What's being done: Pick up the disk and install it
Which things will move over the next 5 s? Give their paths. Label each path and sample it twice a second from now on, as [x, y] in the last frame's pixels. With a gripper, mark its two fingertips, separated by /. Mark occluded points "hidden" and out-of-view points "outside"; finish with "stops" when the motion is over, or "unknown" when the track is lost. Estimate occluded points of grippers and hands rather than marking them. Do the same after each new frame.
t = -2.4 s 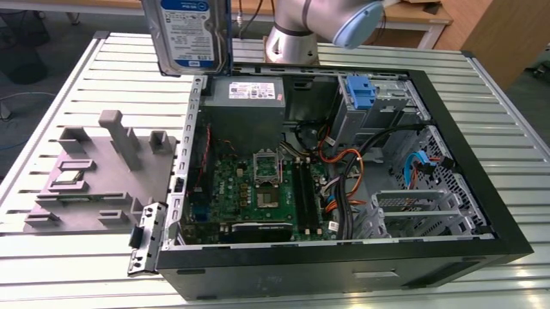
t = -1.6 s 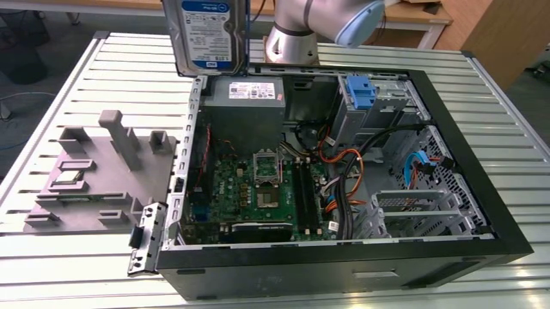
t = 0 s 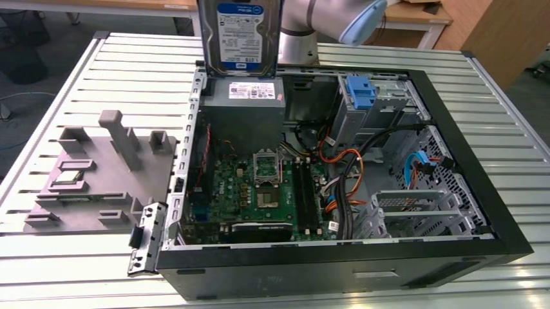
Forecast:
hard disk in blue caddy: [241, 22] [249, 23] [259, 24] [259, 25] [260, 27] [260, 31] [261, 32] [263, 33] [273, 34] [279, 35] [280, 35]
gripper: outside/[244, 5] outside/[254, 6] outside/[263, 6] outside/[264, 6] outside/[265, 7] [264, 2]/[265, 12] [264, 2]/[265, 12] [267, 3]/[268, 13] [276, 4]/[278, 14] [284, 4]/[286, 14] [285, 5]/[287, 15]

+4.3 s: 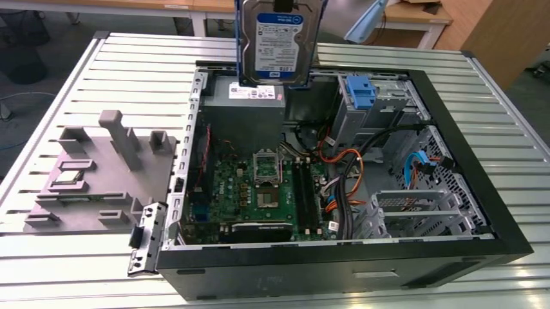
hard disk in blue caddy: [278, 34] [280, 35] [280, 35] [281, 36] [281, 37] [282, 41] [282, 44] [282, 45] stops
gripper: [282, 4]/[284, 14] [285, 5]/[287, 15] [285, 5]/[287, 15] [285, 5]/[287, 15] [285, 6]/[287, 16] [286, 9]/[288, 20] [287, 14]/[289, 24] [287, 15]/[289, 26] [287, 15]/[289, 26] [288, 16]/[290, 27] [292, 16]/[294, 27]

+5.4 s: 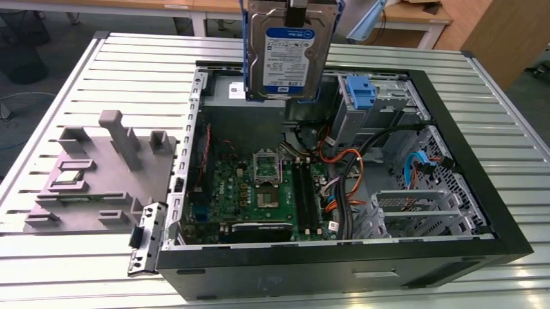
hard disk in blue caddy: [288, 48] [289, 54] [290, 59] [291, 65] [292, 71] [293, 80] [294, 88] [297, 96] [299, 104] [302, 109] [309, 111]
gripper: [293, 17]/[296, 28] [294, 21]/[297, 32] [295, 25]/[298, 37] [297, 31]/[299, 44] [298, 38]/[301, 51] [300, 46]/[303, 60] [302, 54]/[305, 69] [305, 62]/[308, 78] [307, 70]/[310, 86] [308, 76]/[312, 93] [313, 77]/[317, 94]

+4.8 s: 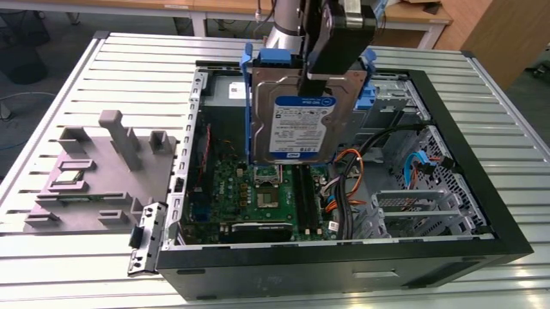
hard disk in blue caddy: [303, 111] [318, 112] [332, 114] [345, 116] [358, 119] [370, 122] [383, 126] [388, 133] [397, 137] [407, 141] [420, 144]
gripper: [310, 77]/[313, 94] [321, 77]/[325, 95] [341, 78]/[346, 95] [362, 78]/[368, 95] [380, 79]/[387, 96] [388, 83]/[396, 101] [394, 90]/[403, 108] [400, 97]/[409, 115] [406, 102]/[415, 121] [420, 103]/[431, 122] [436, 105]/[447, 124]

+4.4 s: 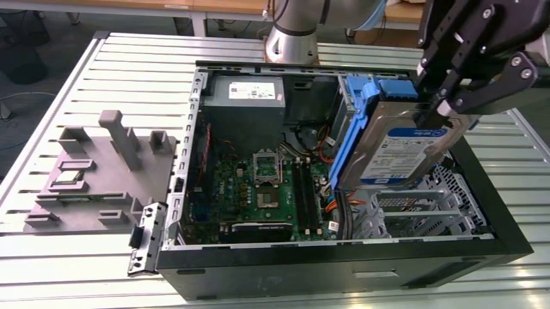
hard disk in blue caddy: [404, 141] [417, 143] [431, 145] [444, 148] [457, 150] [465, 152] [468, 153] [464, 153] [460, 154] stops
gripper: [417, 103]/[427, 122] [434, 104]/[445, 124] [446, 108]/[458, 128] [461, 111]/[474, 130] [479, 112]/[493, 132] [493, 115]/[507, 135] [494, 116]/[508, 136] [491, 119]/[504, 138] [487, 118]/[500, 138] stops

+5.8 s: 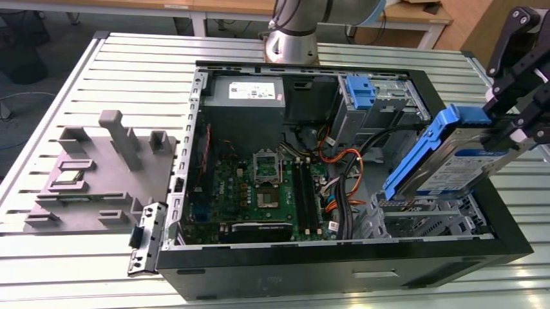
hard disk in blue caddy: [455, 157] [454, 158] [453, 160] [451, 161] [450, 162] [449, 163] [449, 163] [449, 164] [447, 166] stops
gripper: [483, 122]/[496, 142] [482, 124]/[495, 143] [481, 125]/[493, 145] [479, 128]/[491, 147] [478, 129]/[490, 148] [477, 130]/[489, 149] [477, 130]/[489, 150] [477, 131]/[488, 151] [476, 132]/[488, 152] [474, 135]/[485, 154] [473, 136]/[484, 155]

